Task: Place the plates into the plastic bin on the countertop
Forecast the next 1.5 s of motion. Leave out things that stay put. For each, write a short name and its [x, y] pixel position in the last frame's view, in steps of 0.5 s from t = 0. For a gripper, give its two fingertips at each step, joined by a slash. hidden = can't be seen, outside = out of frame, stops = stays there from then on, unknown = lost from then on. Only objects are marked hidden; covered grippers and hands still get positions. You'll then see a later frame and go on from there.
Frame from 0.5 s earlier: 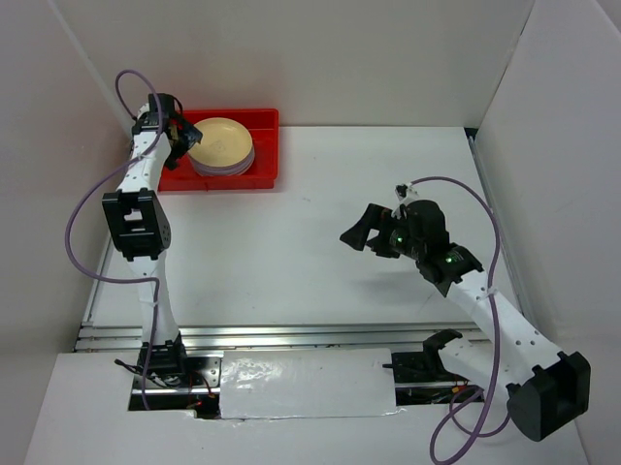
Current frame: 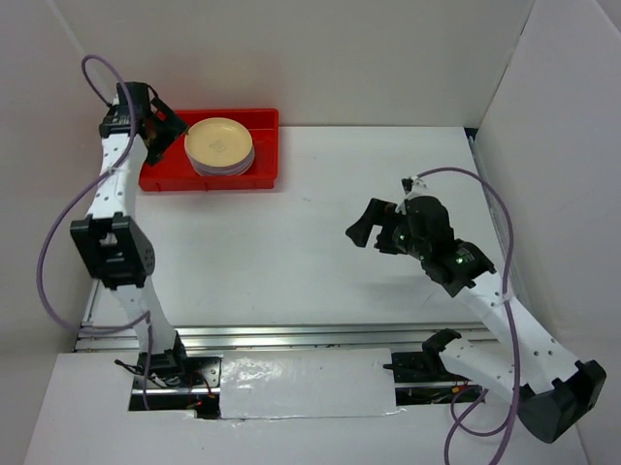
robot's left gripper: [165, 155]/[186, 132] [149, 226]/[185, 213] [140, 263]/[177, 251] [143, 271]/[180, 260]
robot's right gripper: [348, 231]/[378, 236] [422, 210]/[460, 217] [445, 257]/[480, 261] [436, 260]/[471, 264]

